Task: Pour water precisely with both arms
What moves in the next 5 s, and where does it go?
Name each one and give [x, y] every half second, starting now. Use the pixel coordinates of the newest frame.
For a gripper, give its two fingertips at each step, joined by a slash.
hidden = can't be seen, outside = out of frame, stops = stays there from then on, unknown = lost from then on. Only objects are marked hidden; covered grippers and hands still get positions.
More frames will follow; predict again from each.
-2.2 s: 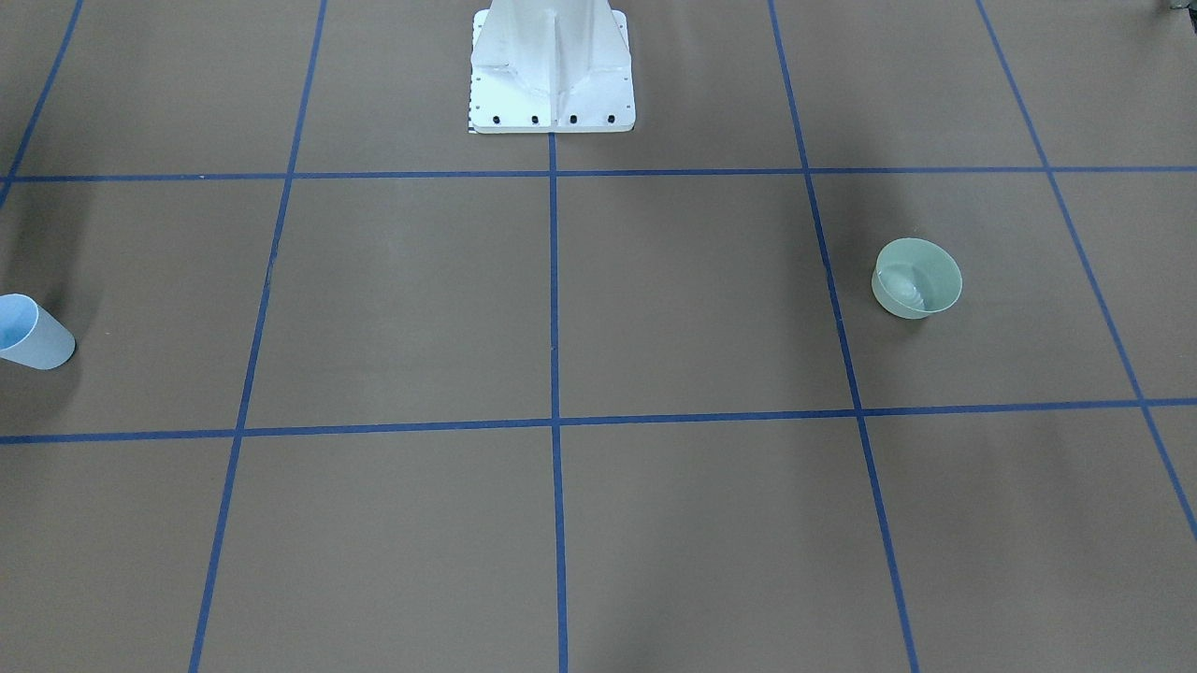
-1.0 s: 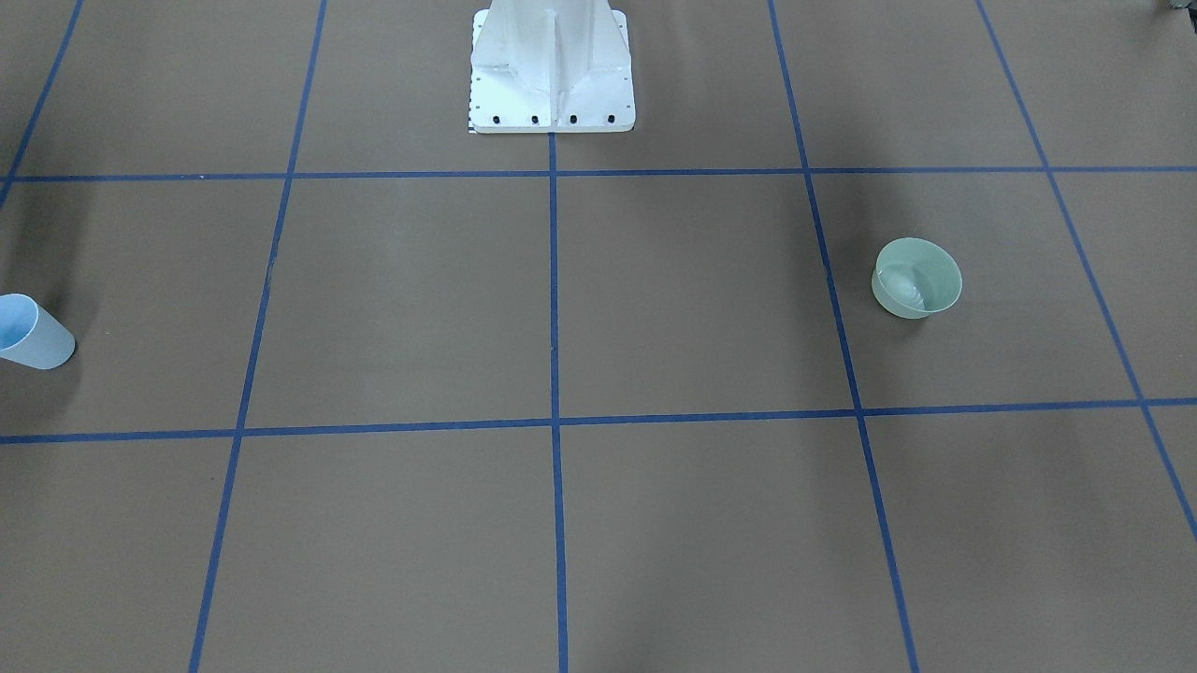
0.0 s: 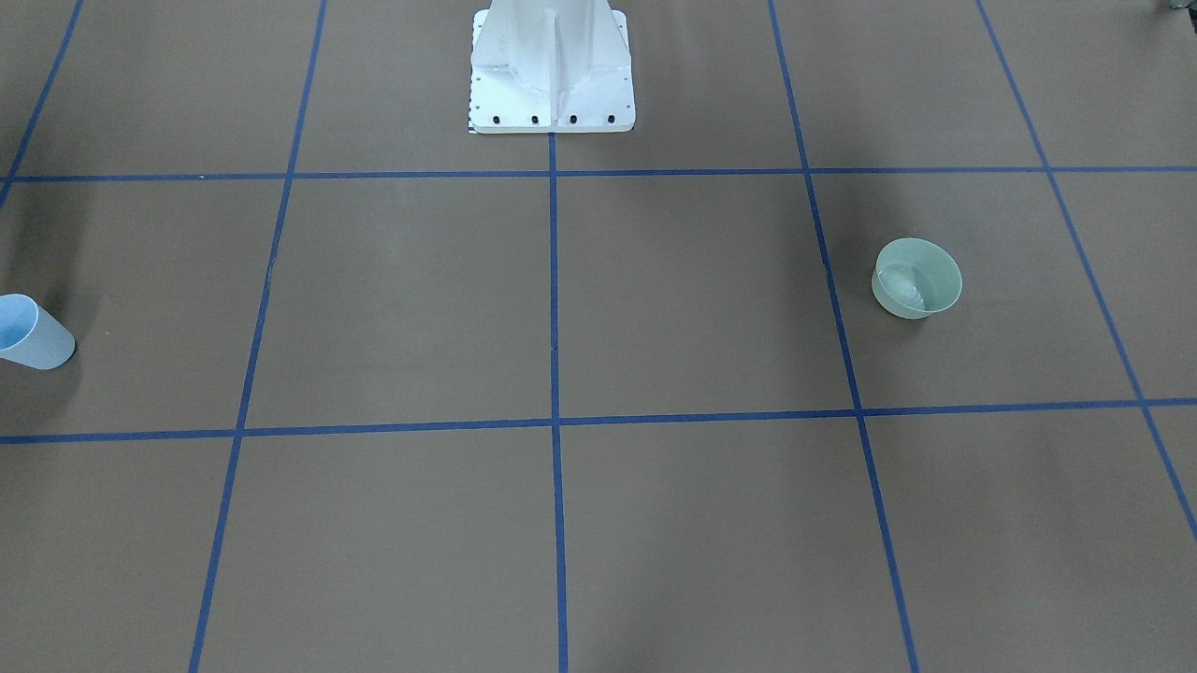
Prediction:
pale green bowl: [916, 279] [916, 279] [916, 279] [916, 279] [916, 279] [916, 279] [914, 271] [888, 265] [815, 270] [709, 298] [589, 337]
robot's left gripper: outside outside [1139, 275]/[1089, 284] [1015, 284]/[964, 295] [978, 276]/[927, 286] [966, 269]/[915, 279] [949, 272]/[936, 275] [935, 249]/[933, 250] [873, 255]/[871, 256] [695, 269]/[693, 270] [598, 319]/[596, 320]

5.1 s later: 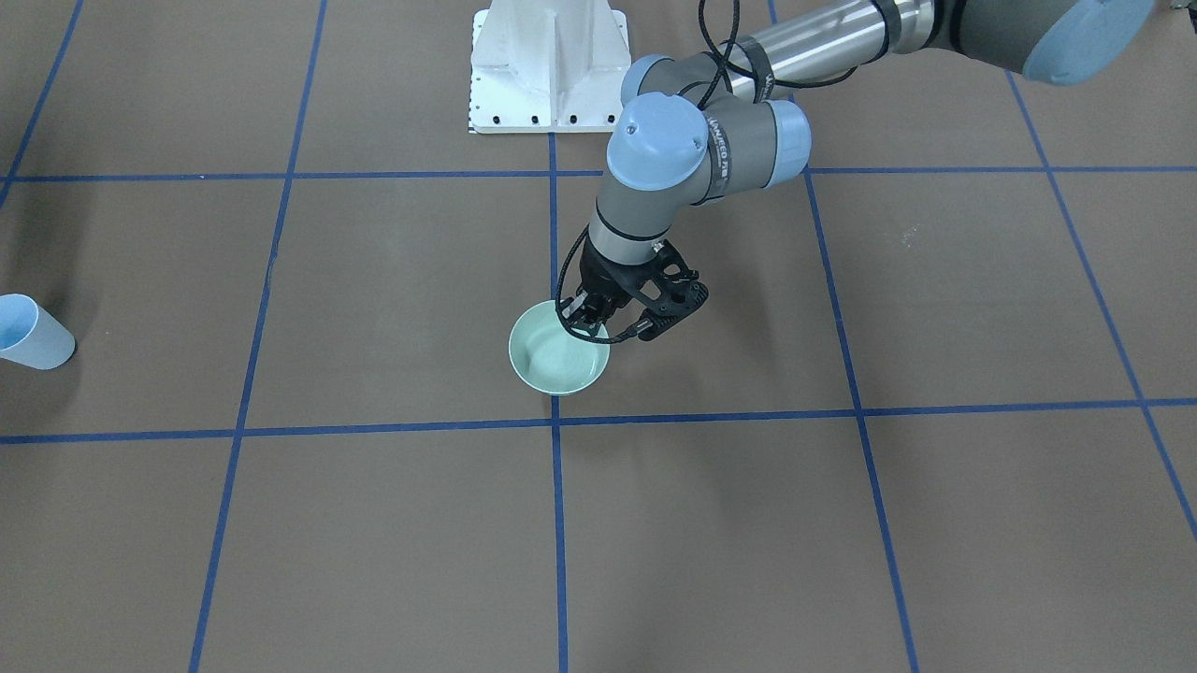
pale green bowl: [557, 348] [554, 359] [550, 370] stops
robot's left gripper: [594, 328]/[593, 329] [583, 351]/[581, 352] [589, 349]/[573, 358] [601, 337]/[561, 357] [659, 296]/[602, 323] [679, 286]/[623, 312] [690, 278]/[635, 304] [694, 275]/[639, 301] stops
robot's right gripper: outside outside outside outside outside outside outside [8, 238]/outside [51, 249]/outside [45, 270]/outside [45, 281]/outside

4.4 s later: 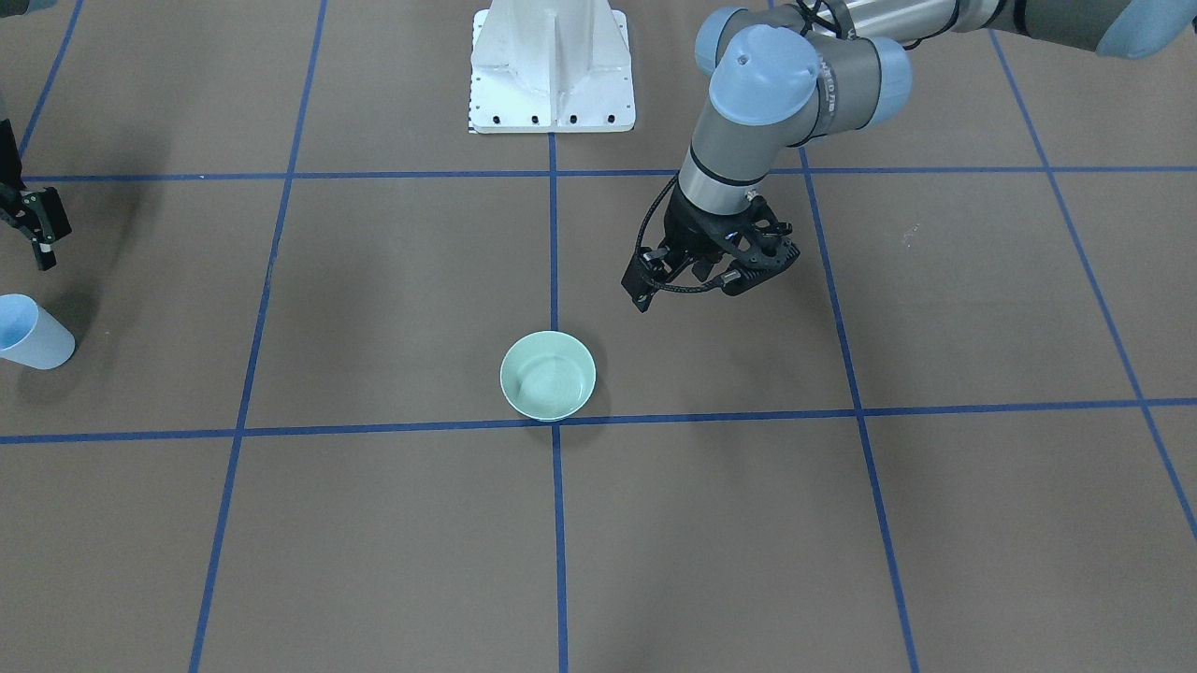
robot's right gripper: [46, 268]/outside [44, 280]/outside [54, 291]/outside [70, 305]/outside [68, 308]/outside [73, 316]/outside [77, 322]/[1, 313] [69, 325]/outside [61, 337]/outside [59, 341]/outside [61, 350]/outside

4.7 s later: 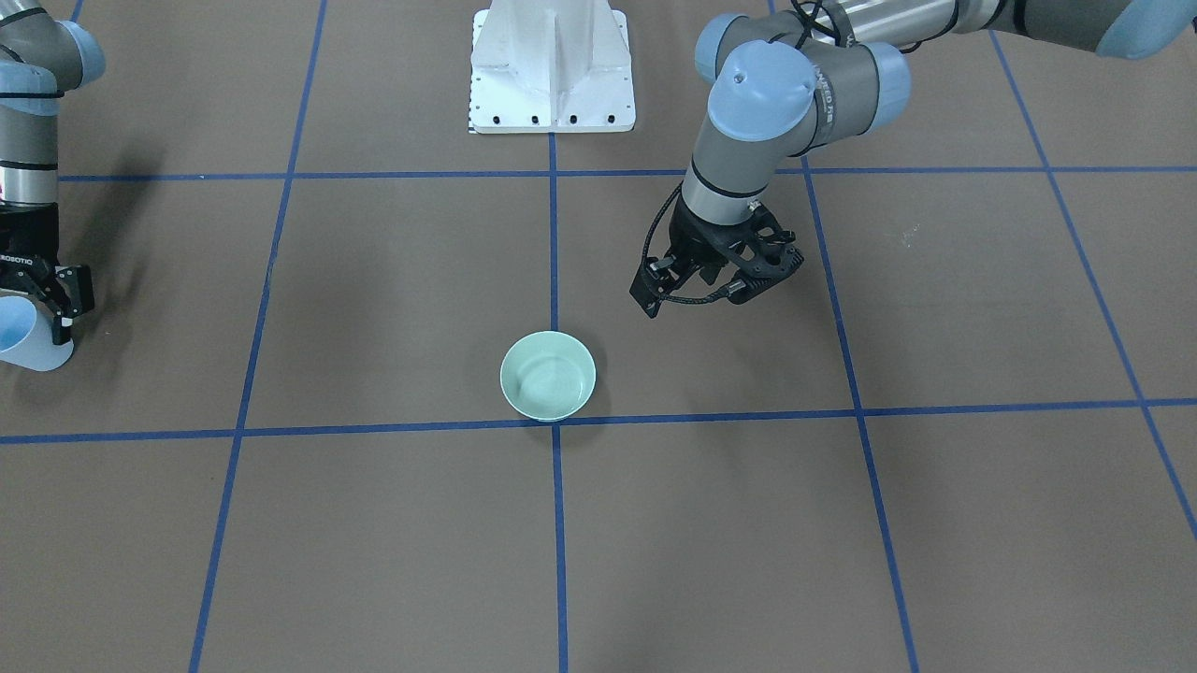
light blue cup: [30, 333] [24, 339] [19, 345] [13, 351] [126, 364] [255, 367] [388, 344] [427, 336] [465, 328] [489, 328] [490, 339]
robot's left gripper: [704, 281]/[651, 310] [705, 282]/[651, 311] [704, 281]/[650, 310] [706, 280]/[652, 308] [776, 267]/[716, 288] [909, 279]/[842, 295] [976, 285]/[905, 297] [999, 281]/[927, 292] [1035, 280]/[961, 288] [1046, 279]/[972, 287] [1049, 279]/[975, 288]
robot's right gripper: [59, 344]/outside [55, 354]/outside [49, 362]/outside [39, 367]/outside [136, 372]/[69, 386] [306, 373]/[240, 405] [424, 344]/[372, 378] [441, 322]/[402, 355] [482, 306]/[450, 339] [500, 319]/[473, 351] [499, 333]/[478, 362]

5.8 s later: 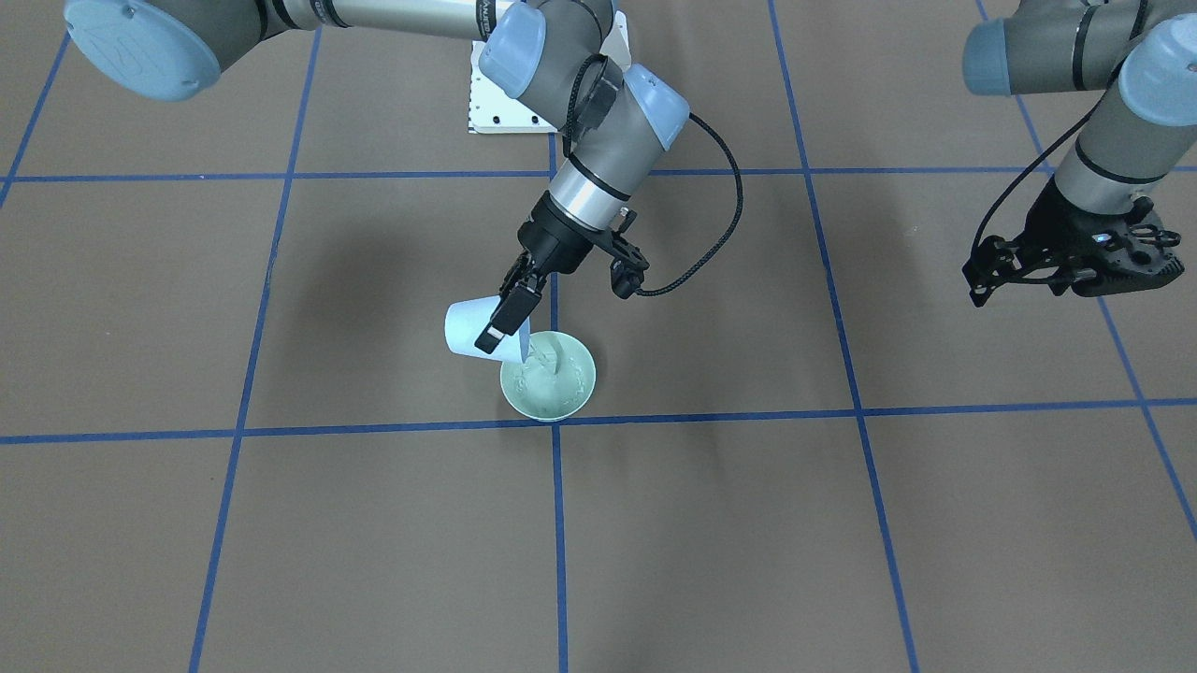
light blue cup: [488, 329] [486, 324] [492, 328] [499, 332] [415, 319] [283, 304] [146, 289] [143, 273] [141, 257] stops
robot's right gripper: [490, 323]/[483, 348] [488, 319]/[483, 343] [501, 313]/[492, 335] [511, 330]/[481, 354] [460, 328]/[403, 350] [334, 306]/[268, 320] [176, 299]/[109, 307] [169, 265]/[107, 271] [177, 261]/[120, 266] stops

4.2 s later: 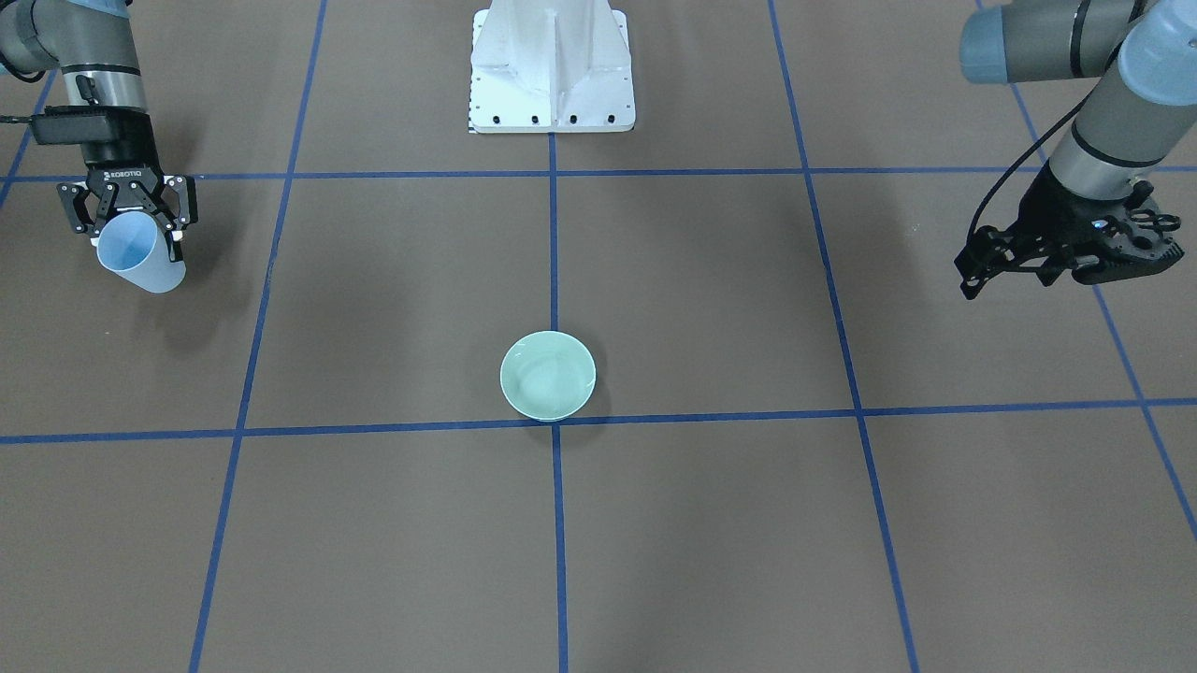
robot's left gripper: [1038, 282]/[967, 293] [1038, 283]/[967, 294] [1038, 283]/[967, 294] [1039, 284]/[968, 295] [1039, 284]/[968, 295] [1038, 283]/[967, 294] [1033, 285]/[962, 296] [970, 301]/[900, 312] [773, 320]/[705, 336] [662, 335]/[598, 353] [629, 352]/[570, 369]
robot's right gripper: [176, 264]/[119, 269] [180, 265]/[124, 270] [182, 265]/[128, 270] [194, 259]/[121, 266] [191, 252]/[117, 261] [201, 237]/[126, 250] [182, 240]/[103, 256] [125, 277]/[39, 297] [18, 338]/outside outside outside

